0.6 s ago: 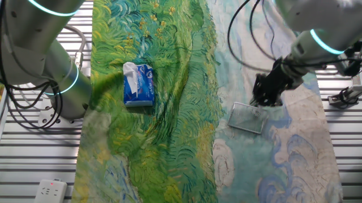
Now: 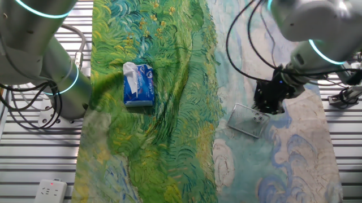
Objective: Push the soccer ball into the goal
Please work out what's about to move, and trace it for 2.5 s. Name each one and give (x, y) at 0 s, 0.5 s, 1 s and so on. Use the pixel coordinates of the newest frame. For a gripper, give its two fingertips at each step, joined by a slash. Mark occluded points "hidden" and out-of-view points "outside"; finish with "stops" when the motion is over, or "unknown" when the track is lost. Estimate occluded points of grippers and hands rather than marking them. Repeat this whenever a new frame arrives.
gripper: (255, 112)/(255, 112) (261, 111)/(261, 111) (261, 111)/(261, 111) (268, 105)/(268, 105) (270, 88)/(270, 88) (270, 85)/(270, 85)

